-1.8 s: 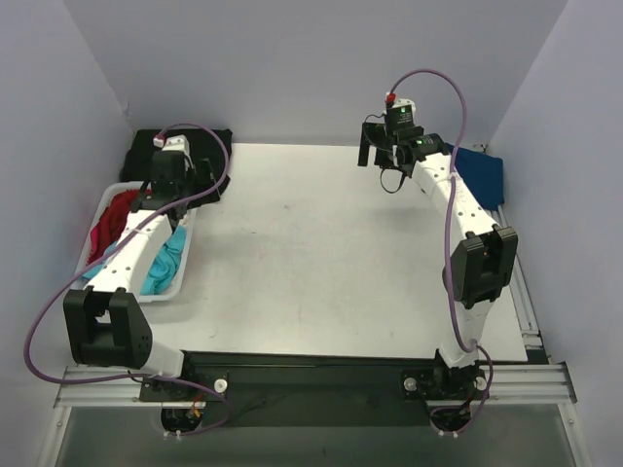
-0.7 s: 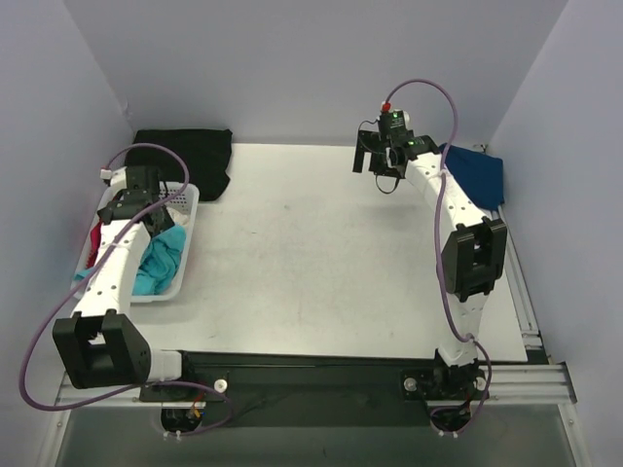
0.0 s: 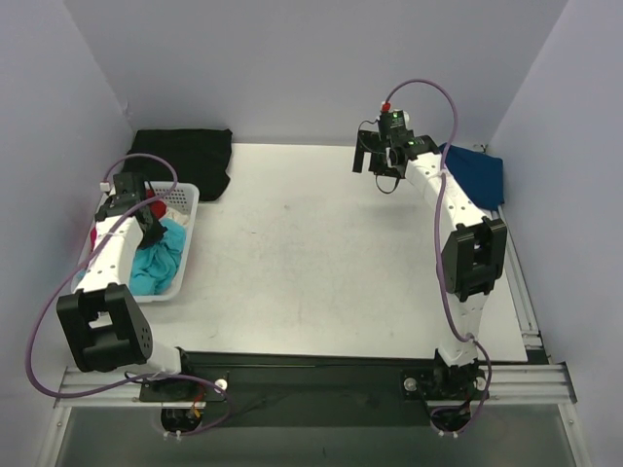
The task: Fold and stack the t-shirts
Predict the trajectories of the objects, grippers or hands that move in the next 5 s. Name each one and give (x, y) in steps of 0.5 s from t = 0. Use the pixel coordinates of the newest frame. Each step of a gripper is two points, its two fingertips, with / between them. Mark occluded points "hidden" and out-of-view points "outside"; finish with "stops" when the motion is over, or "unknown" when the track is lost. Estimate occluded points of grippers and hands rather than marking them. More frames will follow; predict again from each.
turquoise t-shirt: (143, 260) (145, 249) (165, 208) (218, 195) (272, 214) (292, 228) (301, 233) stops
robot's left gripper: (155, 242)/(155, 242) (148, 214)/(148, 214) (153, 147)/(153, 147) (231, 123)/(231, 123) (313, 172)/(313, 172) (331, 221)/(331, 221) (344, 229)/(362, 236) (283, 209)/(310, 213) (253, 212)/(278, 212) (245, 224)/(263, 223) (246, 221)/(264, 219)
robot's right gripper: (358, 169)/(393, 173) (358, 167)/(392, 172) (360, 164)/(394, 169) (370, 156)/(404, 163) (389, 167)/(424, 176) (396, 169)/(431, 179) (397, 176)/(433, 186) (397, 183)/(431, 189) (341, 205)/(372, 204) (336, 224)/(364, 222) (357, 227)/(382, 227)

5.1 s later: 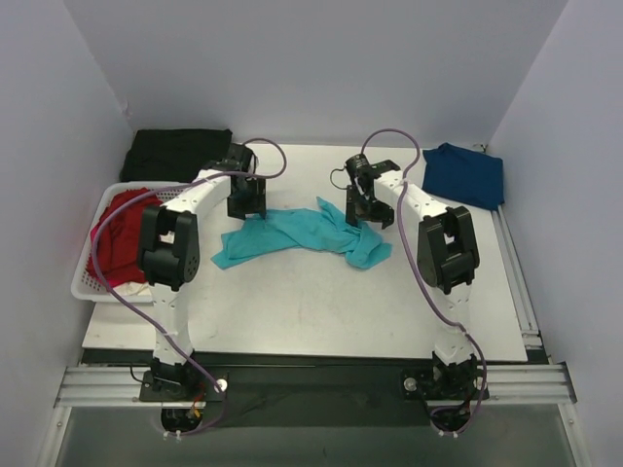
turquoise t-shirt: (303, 233) (303, 233) (303, 233) (301, 234) (285, 228) (284, 236) (285, 241) (284, 242) (291, 222) (303, 203) (304, 204)
robot's left gripper: (246, 219)/(264, 217) (246, 216)/(262, 215) (249, 220)/(253, 220) (250, 210)/(250, 210) (240, 182)/(240, 182) (217, 224)/(217, 224) (216, 241)/(216, 241) (212, 238)/(212, 238) (202, 207)/(202, 207) (202, 161)/(202, 161) (181, 144)/(181, 144)
robot's right gripper: (357, 226)/(382, 227) (357, 227)/(382, 228) (357, 229)/(382, 230) (361, 232)/(385, 234) (362, 228)/(380, 229) (340, 204)/(359, 203) (331, 220)/(348, 218) (337, 230)/(339, 230) (378, 207)/(381, 208) (420, 165)/(424, 166) (433, 189)/(437, 190)

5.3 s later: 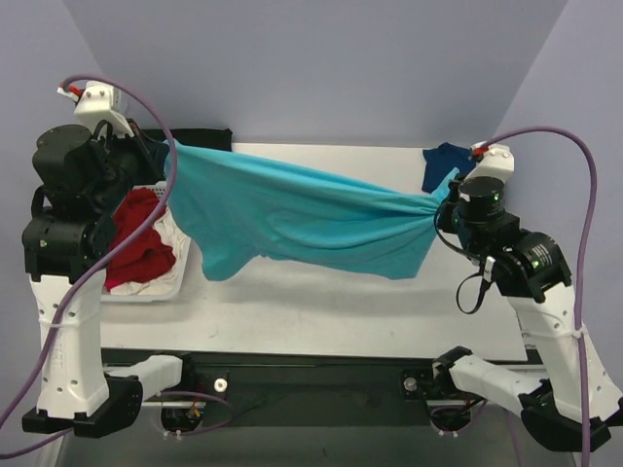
turquoise t-shirt: (294, 214) (308, 254) (318, 233) (320, 223) (320, 223) (320, 223) (320, 223) (320, 223) (320, 222) (318, 221) (314, 222)
robot's left gripper: (165, 144)/(165, 144) (222, 186)/(222, 186) (243, 174)/(243, 174) (231, 167)/(253, 163) (217, 212)/(236, 208) (227, 267)/(242, 264) (230, 275)/(244, 272) (233, 276)/(238, 275) (235, 277)/(235, 277) (219, 249)/(219, 249) (203, 240)/(203, 240)
robot's right gripper: (444, 202)/(449, 203) (422, 226)/(425, 226) (417, 206)/(420, 207) (419, 197)/(436, 202) (407, 200)/(426, 205) (396, 218)/(414, 222) (395, 223)/(414, 227) (399, 223)/(418, 228) (401, 226)/(419, 231) (411, 246)/(429, 252) (414, 267)/(428, 273)

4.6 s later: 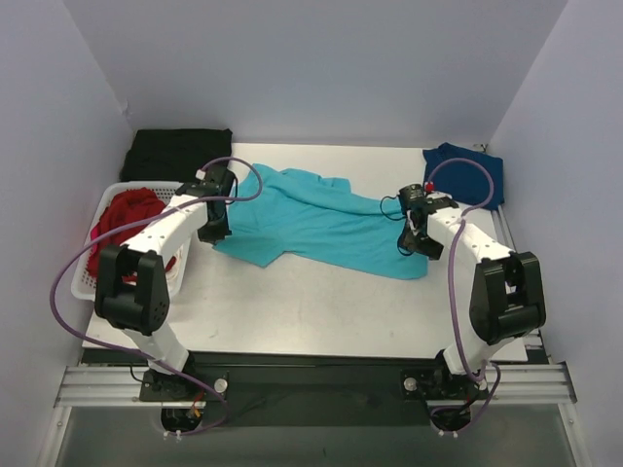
turquoise t-shirt: (317, 220) (312, 223) (311, 224) (311, 224) (311, 220) (314, 202) (312, 187) (287, 197) (306, 255) (323, 298) (328, 260)
robot's left gripper: (215, 243)/(215, 243) (203, 240)/(203, 240) (205, 242)/(205, 242) (204, 243)/(204, 243) (206, 232)/(206, 232) (203, 167)/(203, 167) (183, 107)/(183, 107) (106, 87)/(106, 87) (166, 104)/(166, 104) (251, 199)/(251, 199) (264, 151)/(264, 151)
robot's right gripper: (413, 251)/(431, 257) (412, 270)/(424, 274) (404, 282)/(415, 286) (403, 280)/(405, 281) (409, 270)/(412, 271) (440, 211)/(443, 212) (464, 175)/(468, 176) (511, 193)/(515, 194) (470, 198)/(474, 199) (424, 219)/(427, 220) (418, 186)/(420, 187)

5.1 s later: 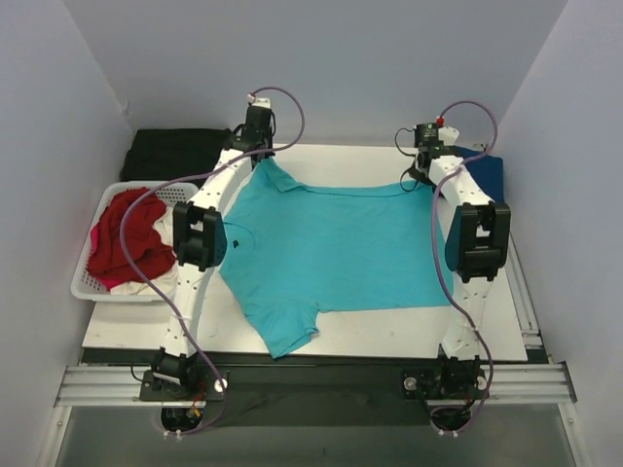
turquoise t-shirt: (329, 251) (334, 248) (339, 243) (341, 247) (342, 250) (343, 256) (343, 258) (343, 258) (343, 258) (341, 257) (334, 252)
robot's left gripper: (262, 151)/(262, 151) (255, 153)/(255, 153) (255, 150)/(255, 150) (257, 164)/(257, 164) (256, 175)/(256, 175) (256, 205)/(256, 205) (255, 233)/(255, 233) (243, 237)/(261, 234) (256, 208)/(273, 205) (261, 214)/(274, 211) (251, 201)/(263, 197)
robot's right gripper: (422, 180)/(424, 181) (438, 179)/(441, 180) (439, 174)/(442, 176) (440, 186)/(442, 188) (449, 186)/(452, 188) (451, 197)/(453, 199) (452, 204)/(455, 206) (449, 202)/(463, 213) (416, 199)/(431, 207) (392, 211)/(408, 218) (380, 214)/(395, 221)

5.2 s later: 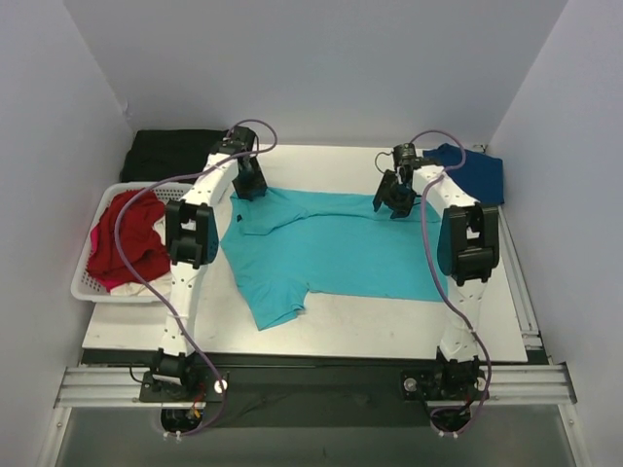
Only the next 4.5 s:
robot's left gripper: (253, 199)/(264, 195) (260, 189)/(275, 185) (261, 222)/(276, 219) (257, 228)/(272, 225) (257, 230)/(270, 227) (262, 230)/(262, 230) (265, 215)/(265, 215) (270, 192)/(270, 192) (269, 201)/(269, 201) (269, 200)/(269, 200)
robot's right gripper: (376, 210)/(391, 216) (366, 210)/(381, 216) (361, 212)/(376, 218) (359, 213)/(374, 218) (359, 213)/(373, 219) (359, 213)/(374, 219) (359, 213)/(374, 219) (340, 211)/(355, 214) (324, 212)/(339, 213) (323, 215)/(334, 216)

